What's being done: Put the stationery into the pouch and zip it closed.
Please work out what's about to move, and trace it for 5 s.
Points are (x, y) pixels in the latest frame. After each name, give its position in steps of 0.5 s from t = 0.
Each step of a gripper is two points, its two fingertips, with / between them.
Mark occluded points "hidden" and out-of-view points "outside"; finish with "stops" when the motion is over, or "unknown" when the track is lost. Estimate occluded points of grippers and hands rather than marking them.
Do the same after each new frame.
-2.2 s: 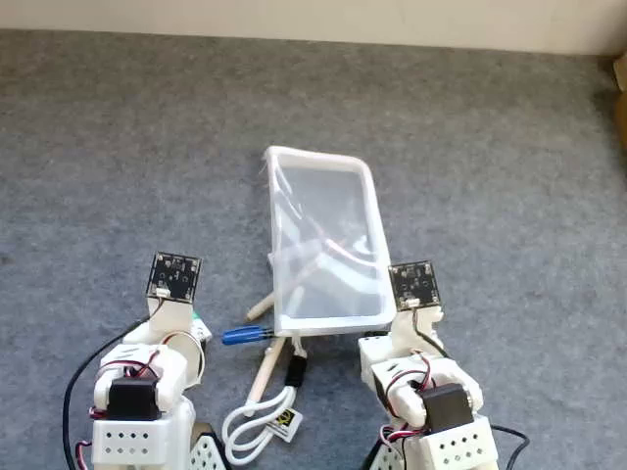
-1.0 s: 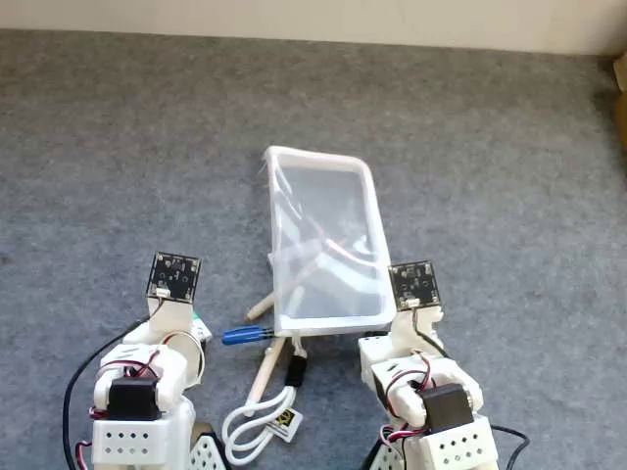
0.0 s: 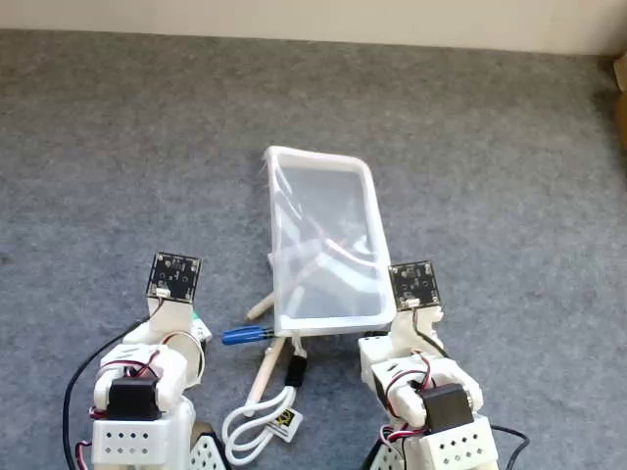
right gripper: (382, 321)/(391, 319) (380, 320)/(390, 318) (375, 319)/(387, 316) (365, 317)/(380, 314) (355, 315)/(372, 311) (314, 336)/(348, 329) (293, 344)/(326, 338) (287, 352)/(318, 348) (286, 357)/(312, 354) (291, 357)/(306, 355) (299, 350)/(308, 347)

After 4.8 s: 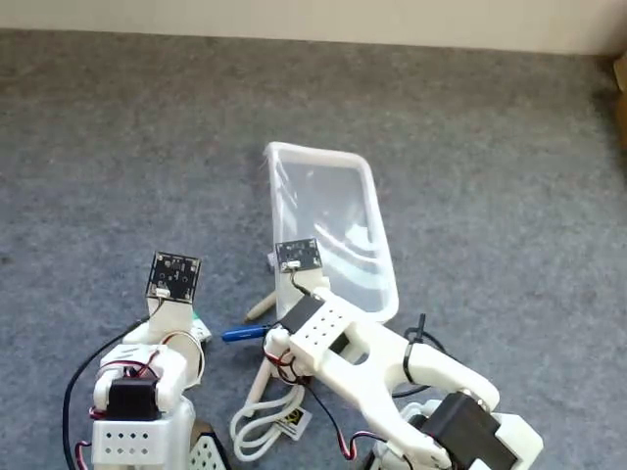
translucent white zipper pouch: (328, 239) (329, 235) (328, 229) (328, 221) (328, 217) (328, 215) (328, 215) (328, 215) (326, 206) (326, 206) (321, 205)
left gripper: (176, 318)/(184, 319) (176, 318)/(184, 319) (176, 318)/(184, 319) (176, 318)/(184, 319) (178, 305)/(187, 307) (180, 284)/(191, 286) (208, 275)/(255, 284) (217, 272)/(270, 283) (220, 260)/(274, 271) (224, 255)/(278, 266) (228, 253)/(267, 261)
right gripper: (296, 355)/(305, 353) (305, 341)/(313, 338) (317, 323)/(326, 320) (327, 306)/(336, 304) (331, 299)/(340, 297) (331, 298)/(341, 296) (331, 298)/(341, 296) (331, 298)/(341, 296) (322, 281)/(332, 279) stops

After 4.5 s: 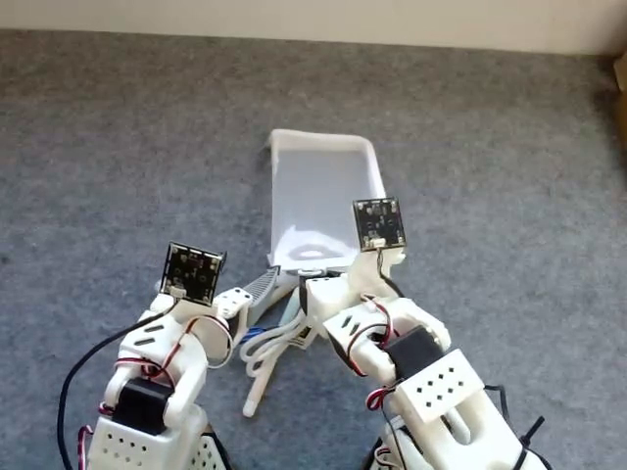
translucent white zipper pouch: (326, 206) (321, 205) (316, 204) (311, 203) (306, 200) (303, 201) (301, 201) (302, 202) (304, 204) (300, 201) (293, 195)
left gripper: (224, 255)/(278, 266) (228, 253)/(267, 261) (232, 251)/(255, 257) (236, 249)/(244, 252) (235, 248)/(242, 252) (233, 247)/(240, 251) (231, 246)/(238, 250) (224, 250)/(246, 254) (217, 255)/(256, 259) (206, 258)/(257, 262) (193, 261)/(253, 265)
right gripper: (322, 281)/(332, 279) (322, 280)/(332, 278) (322, 280)/(331, 278) (321, 279)/(331, 277) (350, 277)/(360, 277) (369, 271)/(378, 273) (381, 266)/(390, 269) (371, 262)/(380, 263) (355, 257)/(365, 256) (341, 249)/(351, 247) (329, 238)/(339, 235)

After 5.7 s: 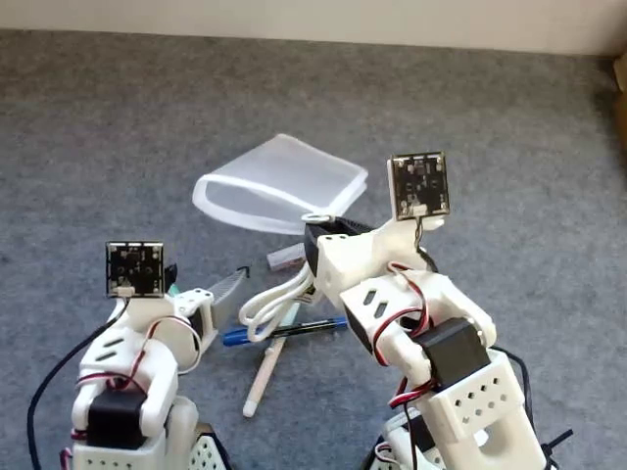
translucent white zipper pouch: (282, 186) (285, 191) (290, 202) (294, 211) (281, 213) (259, 213) (237, 225) (186, 229) (181, 229) (176, 230) (170, 230)
blue and black marker: (285, 331) (285, 331) (285, 331) (285, 331) (285, 331) (285, 331) (285, 330) (284, 325) (282, 321) (280, 318) (277, 314)
left gripper: (174, 265)/(247, 268) (164, 256)/(241, 258) (156, 243)/(233, 241) (158, 236)/(225, 237) (170, 240)/(211, 244) (185, 247)/(195, 251) (166, 255)/(177, 259) (124, 254)/(134, 258) (119, 254)/(128, 258) (113, 255)/(122, 259) (108, 256)/(117, 259)
right gripper: (312, 222)/(322, 219) (314, 232)/(324, 228) (319, 244)/(330, 239) (323, 258)/(335, 253) (322, 268)/(346, 258) (319, 273)/(362, 257) (329, 271)/(375, 258) (333, 285)/(377, 277) (319, 277)/(362, 275) (306, 270)/(348, 274) (292, 262)/(333, 272)

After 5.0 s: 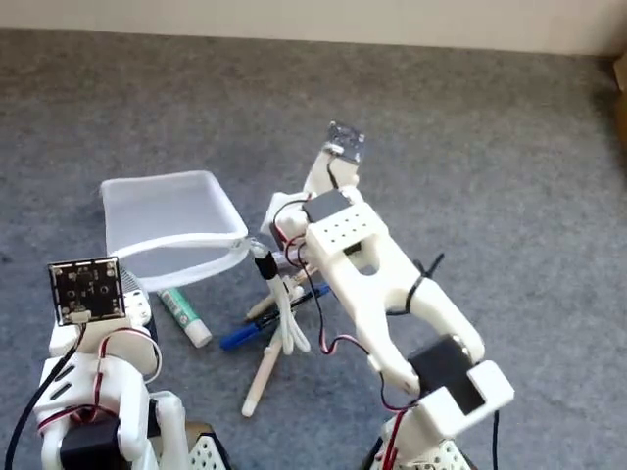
translucent white zipper pouch: (170, 230) (170, 230) (170, 229) (170, 228) (171, 228) (172, 227) (172, 227) (172, 227) (177, 229) (188, 233) (194, 229)
lilac rectangular eraser: (294, 254) (294, 254) (294, 254) (295, 254) (297, 256) (301, 259) (305, 262) (310, 265) (313, 263) (315, 255) (315, 242)
beige pen: (297, 279) (297, 279) (297, 279) (297, 279) (298, 279) (302, 280) (307, 284) (314, 290) stops
left gripper: (108, 256)/(117, 259) (106, 256)/(115, 259) (105, 255)/(114, 259) (106, 255)/(115, 258) (106, 255)/(115, 259) (107, 256)/(116, 260) (108, 257)/(117, 260) (108, 257)/(117, 260) (110, 253)/(119, 256) (115, 243)/(124, 246) (117, 227)/(125, 229)
right gripper: (292, 262)/(333, 272) (291, 256)/(330, 268) (290, 251)/(326, 264) (291, 247)/(323, 261) (297, 247)/(327, 261) (302, 247)/(328, 258) (306, 247)/(328, 256) (306, 249)/(328, 253) (308, 247)/(328, 249) (311, 240)/(331, 243) (313, 224)/(332, 227)

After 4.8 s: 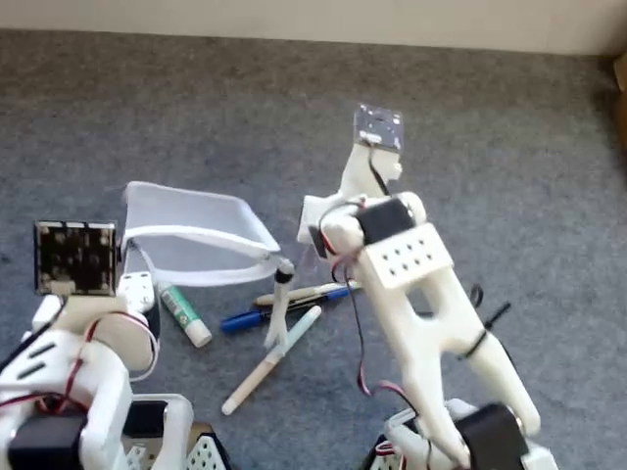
translucent white zipper pouch: (194, 235) (193, 223) (192, 216) (192, 219) (192, 219) (192, 218) (190, 213) (193, 222) (198, 230) stops
lilac rectangular eraser: (315, 251) (319, 227) (329, 203) (325, 192) (269, 190) (226, 191) (212, 193) (218, 210) (229, 226) (231, 228) (235, 236)
left gripper: (119, 238)/(127, 240) (114, 215)/(122, 216) (110, 203)/(119, 203) (110, 206)/(119, 207) (110, 206)/(119, 207) (110, 206)/(119, 207) (111, 206)/(119, 207) (113, 209)/(122, 210) (119, 210)/(127, 211) stops
right gripper: (313, 236)/(333, 239) (318, 207)/(337, 210) (331, 184)/(351, 185) (327, 173)/(352, 173) (266, 177)/(297, 171) (218, 179)/(246, 169) (203, 182)/(230, 172) (207, 204)/(230, 189) (224, 227)/(246, 204) (229, 230)/(251, 207) (237, 246)/(269, 217)

